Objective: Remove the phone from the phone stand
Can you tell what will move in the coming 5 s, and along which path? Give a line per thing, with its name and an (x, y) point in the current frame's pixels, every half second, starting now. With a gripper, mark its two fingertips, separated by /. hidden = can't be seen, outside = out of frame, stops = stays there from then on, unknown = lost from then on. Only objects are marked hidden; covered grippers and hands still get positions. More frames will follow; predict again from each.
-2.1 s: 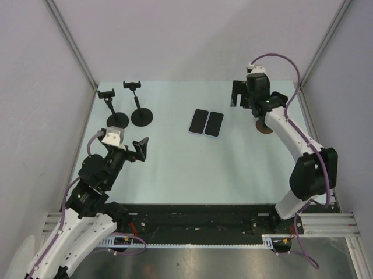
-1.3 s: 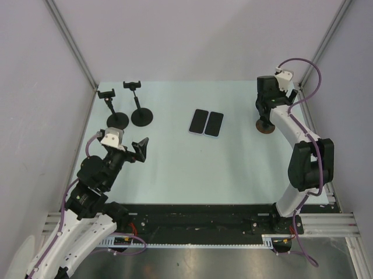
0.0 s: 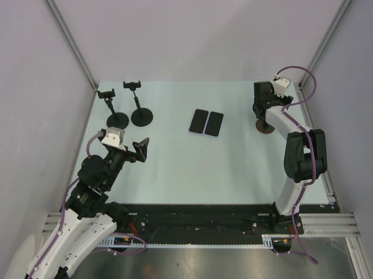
robot's right gripper: (268, 103)/(285, 111) (269, 105)/(282, 111) (265, 101)/(281, 107) (246, 105)/(262, 108) (225, 122)/(239, 123) (228, 123)/(242, 126) (226, 123)/(243, 127) (235, 119)/(247, 124) (234, 123)/(242, 126) (230, 126)/(237, 129) (226, 127)/(236, 129)

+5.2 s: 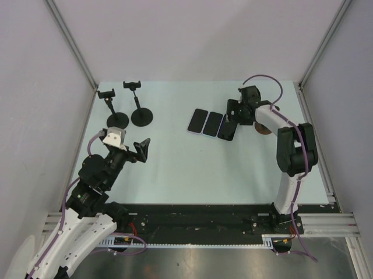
phone stand with round wooden base: (266, 119) (266, 119) (266, 119) (264, 119) (255, 121) (226, 123) (211, 134) (205, 142) (203, 145) (198, 144) (188, 139)
robot's left gripper: (127, 131)/(149, 138) (127, 131)/(149, 138) (128, 131)/(151, 138) (129, 131)/(151, 138) (136, 132)/(157, 140) (164, 137)/(181, 149) (186, 133)/(204, 147) (193, 132)/(210, 147) (191, 131)/(208, 145) (194, 137)/(206, 148) (184, 131)/(198, 139)
robot's right gripper: (226, 121)/(240, 123) (258, 105)/(275, 110) (273, 106)/(284, 112) (270, 112)/(272, 113) (266, 114)/(266, 114) (233, 114)/(233, 114) (211, 132)/(211, 132) (204, 137)/(204, 137) (203, 138)/(203, 138) (202, 140)/(202, 140) (210, 135)/(219, 130)

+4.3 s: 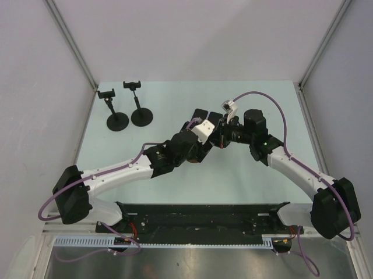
phone stand with round wooden base: (202, 146) (192, 141) (181, 133) (175, 125) (169, 117) (165, 111) stops
robot's left gripper: (192, 135)/(207, 147) (192, 136)/(205, 147) (169, 120)/(184, 125) (156, 107)/(170, 108) (156, 105)/(170, 105) (157, 105)/(170, 105) (154, 106)/(171, 106) (149, 104)/(167, 101) (126, 107)/(145, 106) (86, 132)/(112, 135) (87, 133)/(113, 135)
robot's right gripper: (203, 140)/(203, 140) (204, 138)/(207, 136) (216, 135)/(228, 131) (224, 133)/(236, 130) (223, 133)/(235, 130) (224, 133)/(235, 130) (224, 133)/(236, 130) (240, 126)/(254, 124) (278, 125)/(298, 131) (298, 131)/(322, 140) (302, 133)/(327, 144)

